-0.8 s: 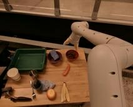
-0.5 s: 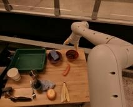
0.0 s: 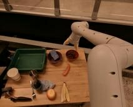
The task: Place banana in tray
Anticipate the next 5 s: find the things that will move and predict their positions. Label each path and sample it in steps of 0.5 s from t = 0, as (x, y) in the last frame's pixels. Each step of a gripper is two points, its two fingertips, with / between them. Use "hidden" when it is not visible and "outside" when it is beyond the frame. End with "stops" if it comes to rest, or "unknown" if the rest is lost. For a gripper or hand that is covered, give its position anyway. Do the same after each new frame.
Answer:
robot's right gripper: (66, 44)/(78, 50) (66, 44)/(78, 50) (66, 44)/(78, 50) (66, 44)/(78, 50) (68, 52)/(80, 56) (69, 64)/(81, 69) (68, 66)/(81, 71) (68, 72)/(81, 76) (68, 80)/(81, 85) (65, 87)/(78, 92) (63, 89)/(75, 94)

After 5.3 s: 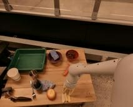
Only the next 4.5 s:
yellow banana peel: (66, 93) (69, 89) (73, 74) (69, 62) (68, 59) (63, 56) (48, 53) (34, 53) (35, 55) (35, 56)
robot's right gripper: (64, 91)/(71, 94) (70, 88)/(71, 88) (74, 73)/(75, 74) (69, 59)/(70, 59) (70, 59)/(71, 59) (64, 55)/(65, 55) (49, 52)/(50, 52) (35, 52)/(36, 52) (29, 55)/(38, 55) (30, 53)/(44, 55)

